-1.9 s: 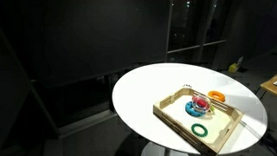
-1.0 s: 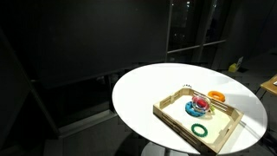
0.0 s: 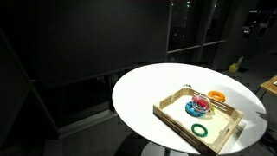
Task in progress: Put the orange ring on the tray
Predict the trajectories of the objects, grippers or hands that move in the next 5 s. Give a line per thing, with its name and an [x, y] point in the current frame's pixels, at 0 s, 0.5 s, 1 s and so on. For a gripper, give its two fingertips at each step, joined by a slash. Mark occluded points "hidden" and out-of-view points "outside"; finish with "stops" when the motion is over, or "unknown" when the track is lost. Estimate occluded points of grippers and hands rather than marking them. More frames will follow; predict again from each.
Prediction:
gripper: [260, 39]/[247, 40] [249, 52]/[236, 53] [247, 56]/[234, 58] [245, 59]/[232, 60] [236, 69]/[224, 72] [231, 80]/[219, 82] [230, 86]/[218, 89] [231, 89]/[219, 92] [232, 91]/[220, 94] [230, 94]/[221, 96] [225, 96]/[223, 96]

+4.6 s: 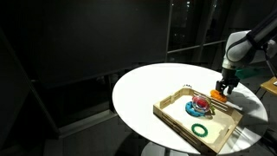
orange ring: [219, 96] [214, 95] [209, 94] [205, 94] stops
gripper: [229, 94]/[221, 97] [225, 95]/[223, 96] [224, 95]/[224, 95] [222, 86]/[222, 86] [224, 82]/[218, 84] [228, 83]/[216, 86] [227, 89]/[215, 92] [223, 89]/[211, 91] [221, 90]/[208, 92] [219, 91]/[207, 93] [215, 93]/[208, 95]

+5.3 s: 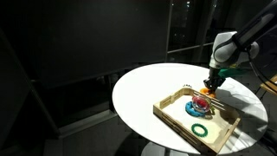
orange ring: [208, 93] [207, 90] [206, 85] [206, 80] [208, 84] [210, 88] [212, 95] [216, 110] [216, 113] stops
clear plastic ring: [201, 104] [201, 104] [201, 104] [201, 104] [201, 104] [201, 104] [201, 105] [203, 111] [204, 117] stops
gripper: [213, 93]/[210, 94] [212, 90]/[210, 90] [211, 84]/[209, 84] [211, 81]/[209, 81] [213, 82]/[211, 82] [214, 88]/[213, 88] [216, 92]/[214, 93] [220, 90]/[211, 94] [226, 88]/[215, 92] [241, 78]/[230, 83] [247, 65]/[236, 69]

